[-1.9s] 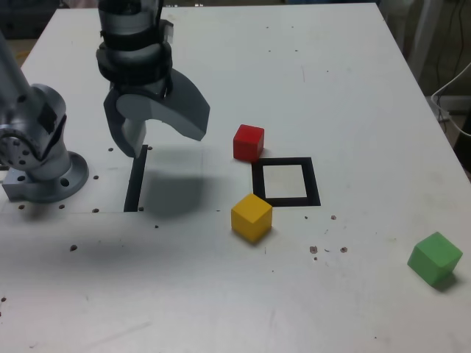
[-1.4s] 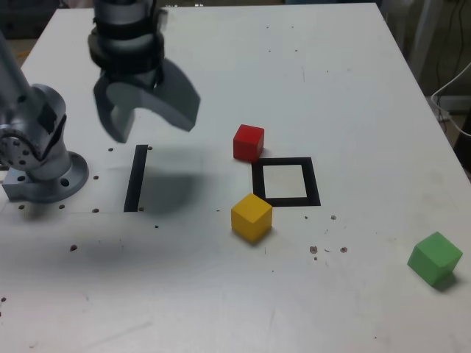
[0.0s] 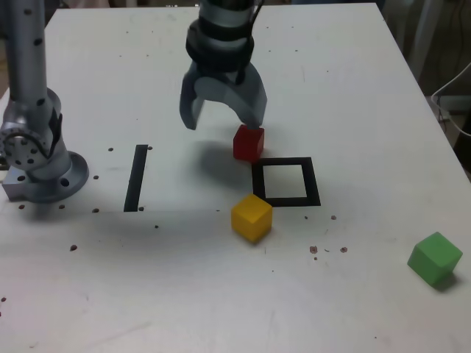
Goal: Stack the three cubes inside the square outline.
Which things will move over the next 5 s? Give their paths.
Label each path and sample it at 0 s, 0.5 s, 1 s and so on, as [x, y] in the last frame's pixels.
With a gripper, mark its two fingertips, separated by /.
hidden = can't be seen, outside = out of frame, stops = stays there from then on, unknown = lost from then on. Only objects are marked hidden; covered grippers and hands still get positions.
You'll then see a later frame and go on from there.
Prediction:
red cube: [249, 143] [249, 143] [249, 143] [243, 142] [236, 140] [239, 140] [252, 146] [265, 153] [277, 160] [282, 169] [284, 170]
gripper: [253, 137]/[200, 121] [266, 147]/[217, 131] [262, 155]/[221, 139] [253, 161]/[221, 146] [238, 156]/[223, 149] [238, 152]/[227, 148] [256, 148]/[244, 144] [271, 166]/[259, 163] [279, 173]/[264, 170] [284, 182]/[270, 179] [306, 188]/[271, 181]

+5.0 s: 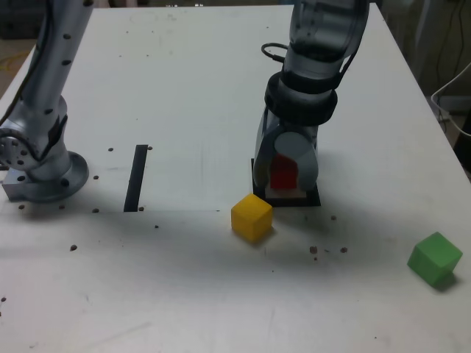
red cube: [284, 170] [294, 174] stops
gripper: [306, 188]/[271, 181] [335, 188]/[271, 175] [330, 187]/[266, 174] [320, 168]/[253, 156] [300, 183]/[227, 169] [282, 190]/[211, 177] [260, 219]/[198, 191] [249, 238]/[199, 191] [275, 274]/[225, 227] [279, 257]/[234, 219] [253, 231]/[233, 214]

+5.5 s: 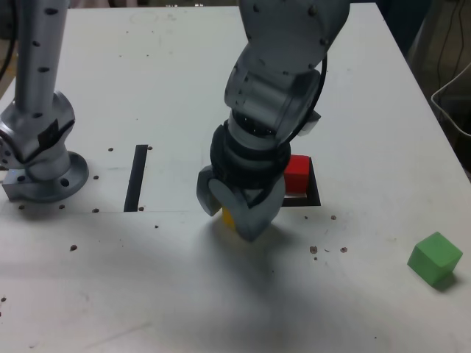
yellow cube: [241, 211] [257, 174] [272, 148] [283, 142] [288, 146] [292, 149] [295, 152] [297, 153] stops
gripper: [237, 217]/[229, 211] [239, 187]/[230, 181] [274, 157]/[264, 154] [280, 151]/[271, 149] [290, 151]/[281, 148] [302, 165]/[279, 159] [330, 172]/[277, 158] [326, 170]/[270, 154] [316, 149]/[254, 130] [332, 153]/[265, 134] [347, 126]/[275, 109]

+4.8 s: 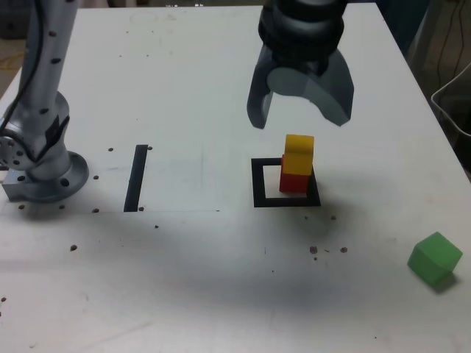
green cube: [435, 259] [435, 259] [435, 259] [435, 259] [435, 259] [435, 259] [435, 259] [435, 259] [429, 257] [421, 255] [408, 228]
gripper: [336, 134]/[267, 116] [398, 120]/[314, 109] [427, 168]/[338, 149] [444, 205]/[353, 181] outside/[389, 209] [470, 253]/[390, 227] outside/[396, 242] outside/[401, 254] [468, 289]/[404, 262] [452, 280]/[404, 260] [426, 263]/[406, 256]

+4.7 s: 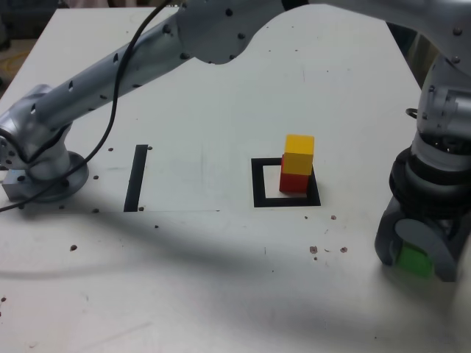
green cube: [418, 254] [402, 211] [385, 168] [342, 139] [316, 135] [304, 133] [299, 133] stops
gripper: [443, 274]/[405, 258] [420, 260]/[407, 254] [399, 195]/[388, 192] [342, 148]/[331, 145] [306, 145]/[296, 143] [301, 137]/[290, 135] [305, 144]/[284, 140] [347, 147]/[279, 136] [346, 143]/[278, 132] [347, 143]/[277, 133] [316, 112]/[241, 104]

